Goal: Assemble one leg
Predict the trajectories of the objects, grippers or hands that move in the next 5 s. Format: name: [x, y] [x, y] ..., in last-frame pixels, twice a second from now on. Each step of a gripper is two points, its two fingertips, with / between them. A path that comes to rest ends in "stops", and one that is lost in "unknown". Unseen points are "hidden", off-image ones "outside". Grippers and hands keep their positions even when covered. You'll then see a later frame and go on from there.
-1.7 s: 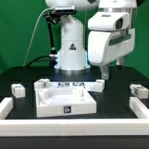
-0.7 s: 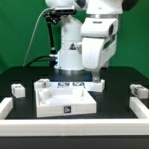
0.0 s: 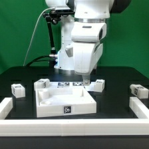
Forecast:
white square tabletop: [65, 101] [65, 101] [65, 101] [65, 101] [65, 101] [65, 101] [65, 102] [64, 102] [73, 102] [92, 105] [104, 108]
gripper: [87, 84]/[91, 76] [79, 88]/[74, 80] [76, 88]/[71, 80] [67, 91]/[63, 83] [64, 93]/[61, 85] [61, 97]/[59, 88] [60, 94]/[60, 91] [60, 93]/[60, 92] [70, 93]/[70, 92] [89, 98]/[88, 97] [102, 98]/[101, 97]

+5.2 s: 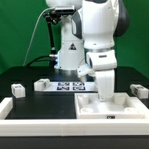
white square tabletop: [107, 108] [109, 111] stops
gripper: [102, 99]/[101, 98] [106, 102]/[106, 101] [107, 104]/[105, 99] [108, 106]/[104, 97] [110, 91]/[108, 84] [112, 84]/[115, 78] [108, 86]/[123, 81] [124, 83]/[143, 80] [123, 82]/[141, 79] [126, 81]/[144, 79] [128, 83]/[146, 80]

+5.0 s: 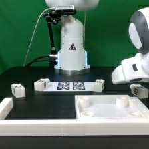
white table leg with tags: [139, 91] [139, 91] [139, 91] [142, 91] [142, 86] [142, 78] [142, 71] [128, 68] [119, 67] [122, 71] [129, 77]
gripper: [128, 83]/[146, 80] [132, 88]/outside [132, 92]/outside [137, 92]/[145, 90] [137, 91]/[145, 90] [133, 74]/[141, 72] [136, 74]/[145, 73] [122, 74]/[131, 72] [114, 65]/[124, 64] [120, 77]/[129, 76] [122, 79]/[132, 78]

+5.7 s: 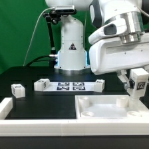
white table leg with tags: [138, 85] [135, 90] [133, 94] [136, 95] [135, 101] stops
gripper: [131, 88]/[141, 86] [129, 92]/[138, 90] [127, 97]/[137, 95] [130, 98]/[140, 96] [129, 103]/[139, 101] [124, 104]/[142, 101] [124, 99]/[147, 96] [128, 88]/outside [127, 94]/outside [128, 99]/[145, 93] [132, 98]/[142, 95]

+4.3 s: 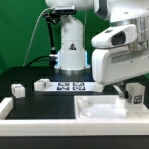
gripper: [127, 98]/outside [132, 98]/[142, 95] [130, 98]/[142, 96] [124, 99]/[137, 99] [125, 96]/[132, 98] [124, 95]/[131, 99] [119, 96]/[142, 99] [116, 98]/[145, 97] [118, 98]/[143, 95] [125, 97]/[137, 96] [127, 98]/[139, 98]

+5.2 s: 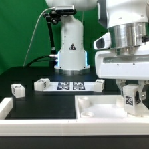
gripper: [129, 97]/[139, 99] [132, 97]/[137, 99] [134, 96]/[138, 101] [127, 97]/[146, 100] [122, 99]/outside [122, 100]/[148, 98] [129, 99]/[141, 98] [129, 99]/[140, 99] [134, 98]/[138, 99] [139, 98]/[137, 101] [137, 97]/[139, 102]

